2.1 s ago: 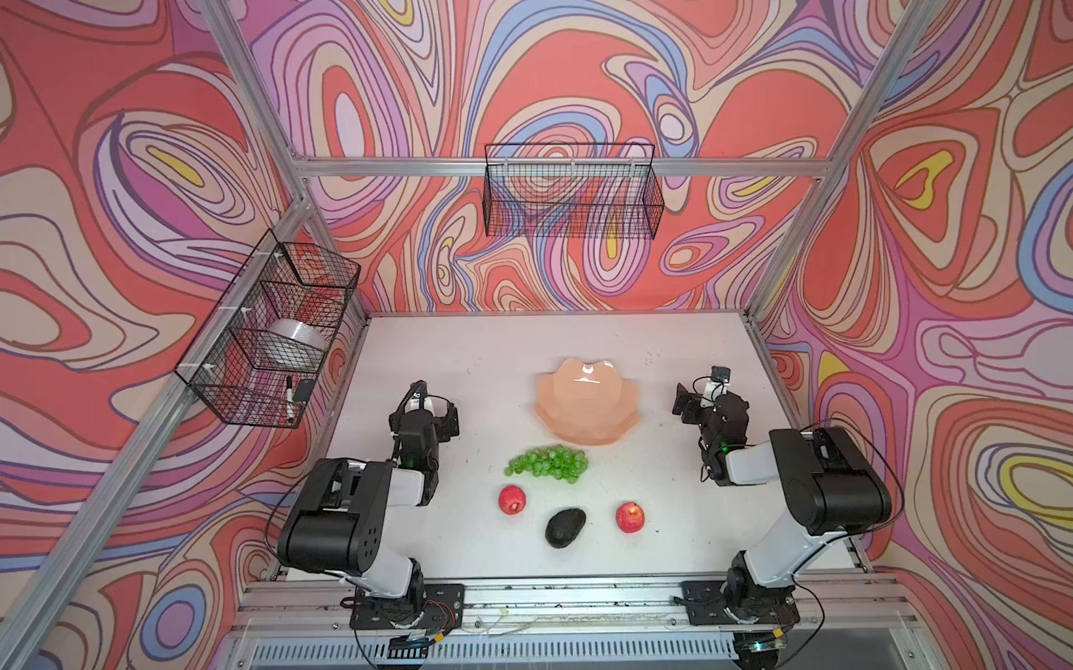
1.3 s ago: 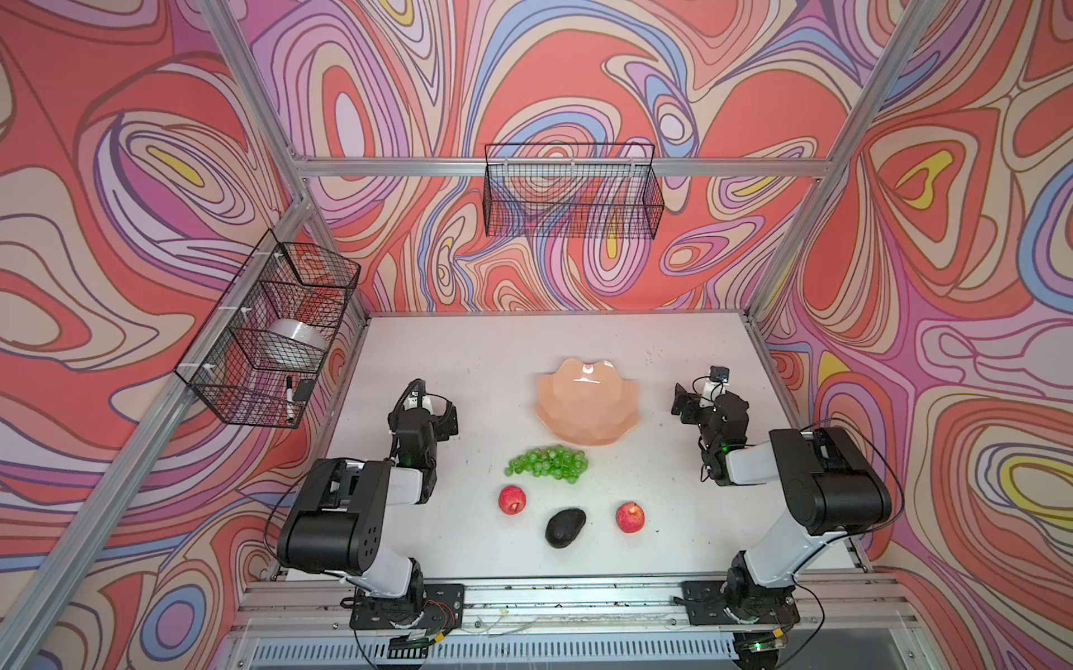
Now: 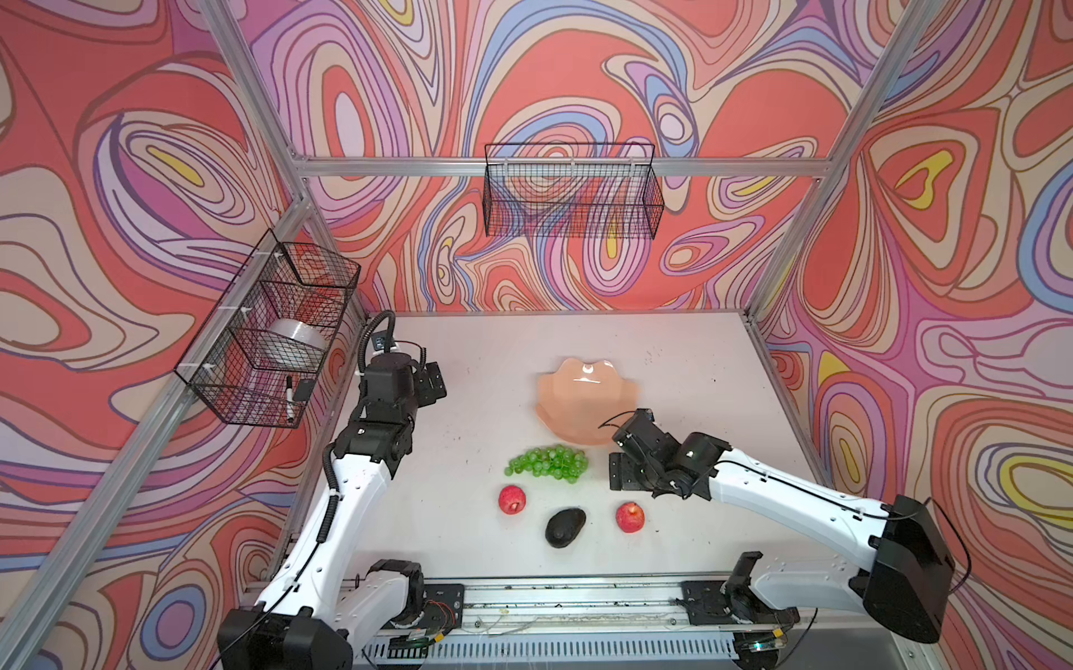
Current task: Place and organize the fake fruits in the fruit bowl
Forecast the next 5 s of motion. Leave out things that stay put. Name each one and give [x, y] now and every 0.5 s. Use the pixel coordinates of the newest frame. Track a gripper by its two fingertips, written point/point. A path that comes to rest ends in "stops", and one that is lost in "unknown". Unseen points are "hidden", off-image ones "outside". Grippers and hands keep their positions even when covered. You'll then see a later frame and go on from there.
red apple: [630, 516] [630, 516] hidden hidden hidden hidden hidden [577, 400] stops
robot's left gripper: [386, 379]/[431, 367] [385, 381]/[431, 369] [387, 382]/[433, 370] [389, 381]/[436, 370] [389, 381]/[435, 370] [400, 410]/[444, 398] [379, 419]/[427, 404] [366, 424]/[414, 406] stops
robot's right gripper: [612, 472]/[652, 474] [611, 516]/[641, 519] [604, 457]/[627, 459] [574, 388]/[593, 385] [568, 404]/[587, 400] [566, 393]/[595, 390] [519, 451]/[549, 438] [501, 515]/[529, 499] [496, 508]/[522, 493] [524, 469]/[544, 460] [591, 415]/[611, 413]

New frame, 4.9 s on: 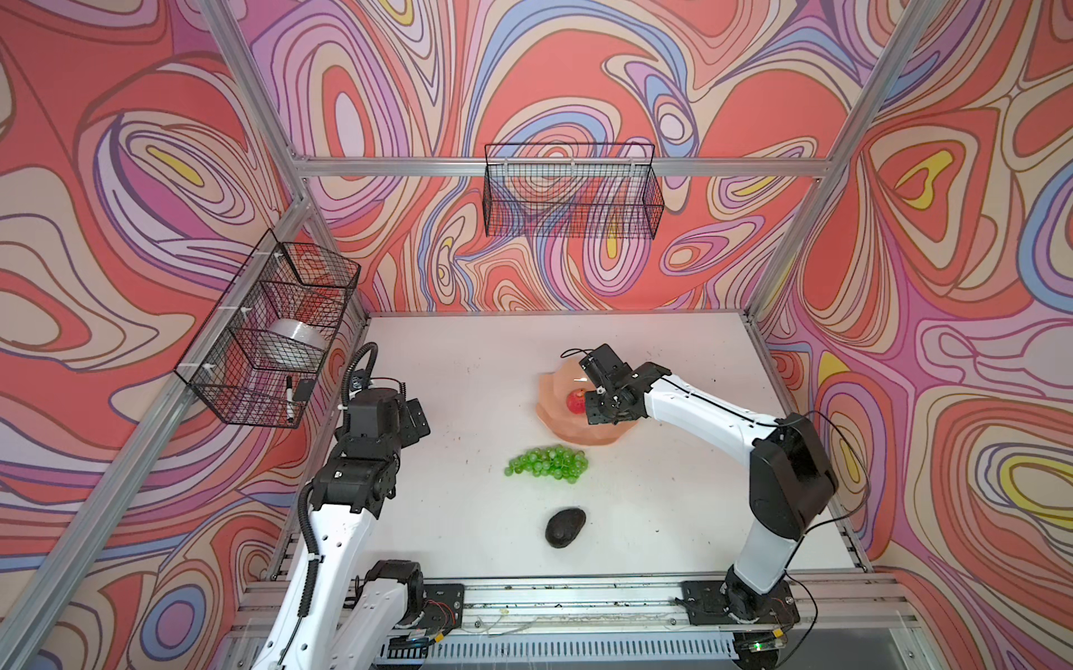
robot's right gripper: [590, 413]/[610, 410] [593, 417]/[612, 415] [590, 405]/[618, 402] [575, 482]/[611, 476] [546, 520]/[585, 516] [545, 531]/[576, 527] [555, 472]/[581, 467] [563, 426]/[584, 416] [566, 416]/[586, 404] [567, 426]/[588, 411] [563, 416]/[591, 400]

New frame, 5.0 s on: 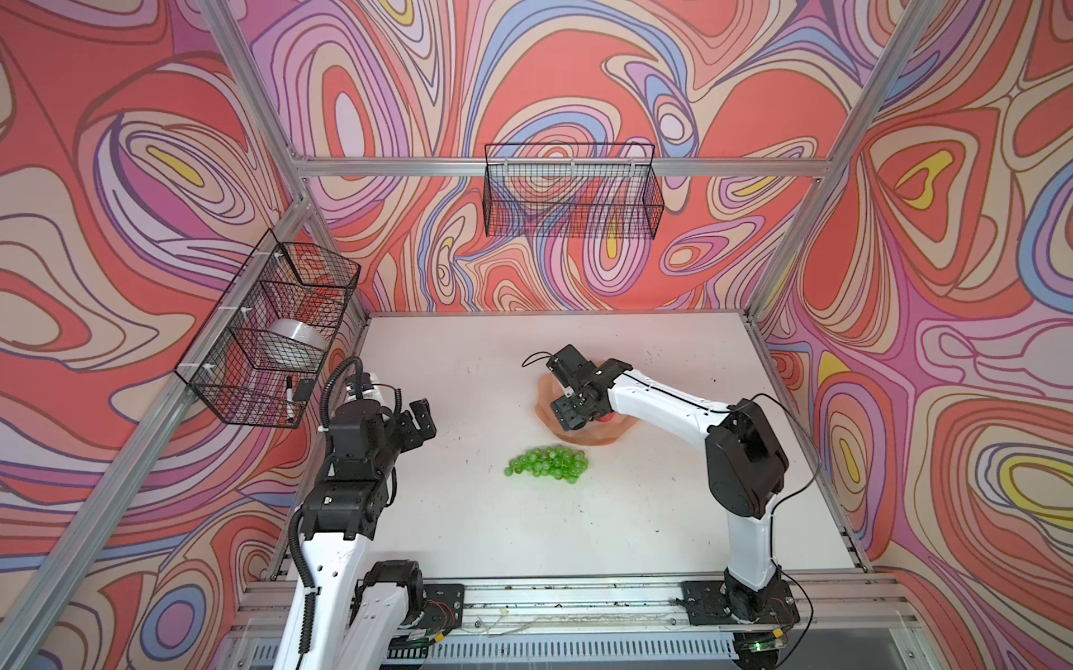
red apple: hidden [590, 389] [590, 389] [590, 389] [590, 389] [590, 389] [590, 389] [590, 389] hidden [599, 409] [599, 409]
red apple: [602, 409] [602, 409] [602, 409] [602, 409] [602, 409] [602, 409] [602, 409] [602, 409] [601, 414] [605, 430] [605, 430]
green grape bunch: [548, 464] [548, 464] [548, 464] [548, 464] [548, 464] [548, 464] [550, 463] [556, 460] [566, 452] [573, 447] [573, 447]
robot's left gripper: [381, 418]/[425, 402] [484, 417]/[521, 436] [524, 444]/[545, 483] [541, 442]/[557, 480] [549, 439]/[564, 474] [544, 446]/[559, 480] [546, 455]/[555, 475] [540, 462]/[545, 471] [561, 414]/[566, 426] [582, 386]/[587, 399] [556, 376]/[573, 404]
robot's right gripper: [563, 416]/[591, 400] [609, 365]/[642, 371] [624, 362]/[654, 371] [631, 365]/[660, 375] [634, 364]/[664, 374] [636, 363]/[665, 374] [638, 363]/[667, 374] [640, 363]/[669, 374] [640, 363]/[668, 375] [648, 360]/[677, 372] [637, 376]/[663, 388]

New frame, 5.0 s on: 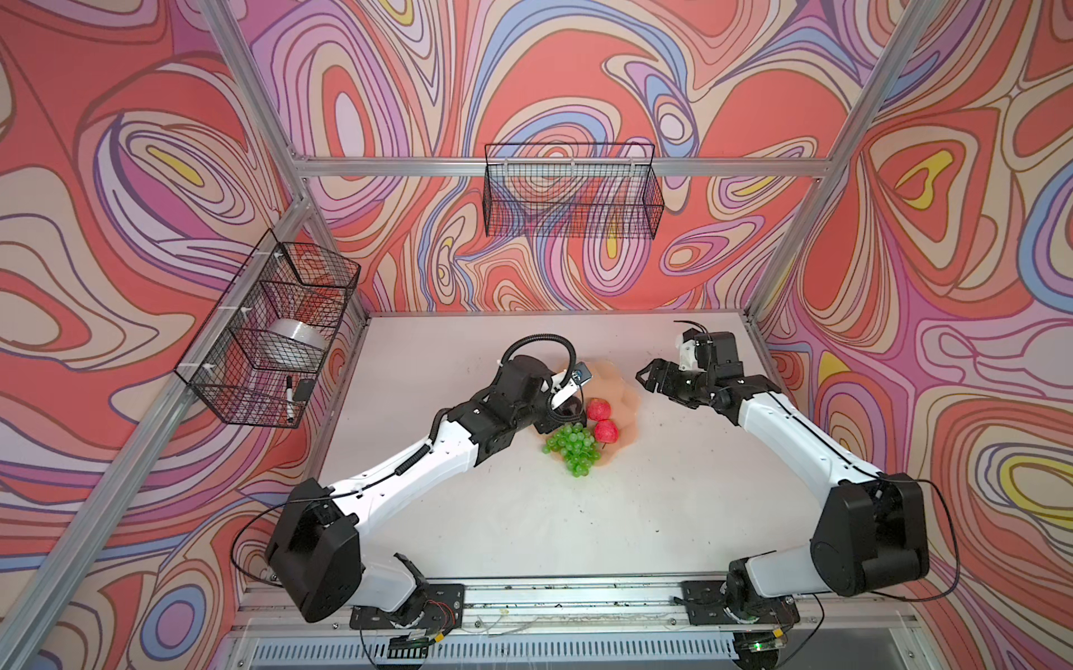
green grape bunch: [573, 447] [573, 447] [573, 447] [577, 447] [589, 445] [597, 442] [597, 442] [599, 440] [600, 441] [600, 441] [595, 432]
robot's left gripper: [556, 376]/[573, 404] [503, 380]/[534, 401] [496, 376]/[531, 392] [506, 385]/[540, 399] [522, 377]/[553, 390] [543, 378]/[563, 386] [550, 382]/[556, 383] [554, 381]/[556, 381] [554, 385]/[555, 386] stops
robot's right gripper: [637, 376]/[663, 388] [605, 404]/[634, 409] [606, 386]/[634, 390] [596, 380]/[622, 385] [590, 380]/[616, 384] [588, 380]/[613, 384] [587, 380]/[611, 384] [592, 369]/[618, 370] [591, 421]/[618, 415] [591, 432]/[616, 427] [588, 421]/[603, 418]

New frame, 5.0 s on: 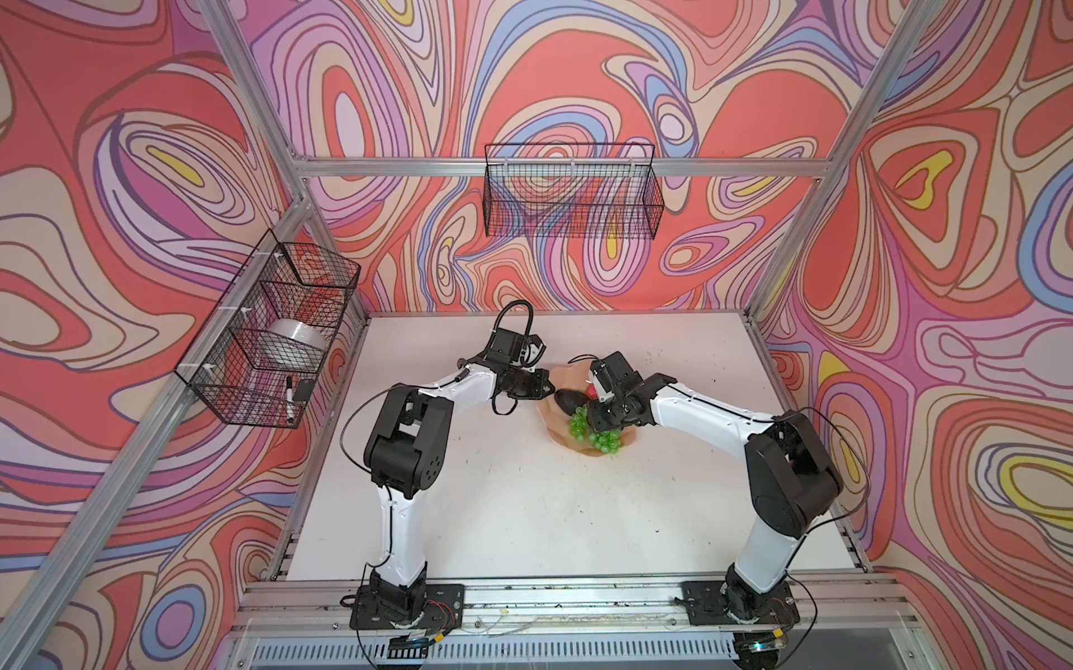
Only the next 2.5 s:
robot's left gripper: [553, 391]/[555, 391] [538, 395]/[565, 394] [522, 383]/[554, 385] [431, 400]/[475, 401] [400, 416]/[442, 411] [405, 404]/[446, 400]
robot's right gripper: [588, 421]/[603, 418] [580, 413]/[604, 408] [611, 366]/[647, 366] [684, 388]/[725, 395] stops

